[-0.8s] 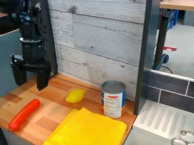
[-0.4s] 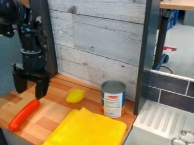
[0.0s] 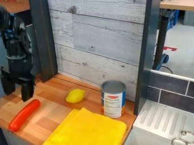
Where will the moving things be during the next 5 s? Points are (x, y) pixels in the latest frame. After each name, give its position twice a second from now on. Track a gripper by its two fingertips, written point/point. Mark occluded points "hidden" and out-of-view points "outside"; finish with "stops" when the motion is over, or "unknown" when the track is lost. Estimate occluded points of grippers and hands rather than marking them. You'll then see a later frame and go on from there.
red toy sausage: (24, 115) (24, 115) (24, 115) (25, 116) (23, 101) (29, 94) (35, 86) (43, 86) (45, 87) stops
black robot gripper: (9, 94)/(25, 101) (13, 105)/(27, 111) (16, 114)/(29, 119) (20, 116)/(30, 120) (18, 101)/(28, 105) (24, 94)/(33, 98) (30, 87)/(38, 90) (39, 87)/(47, 90) (42, 87)/(49, 91) (38, 85)/(51, 90) (28, 72)/(44, 78)

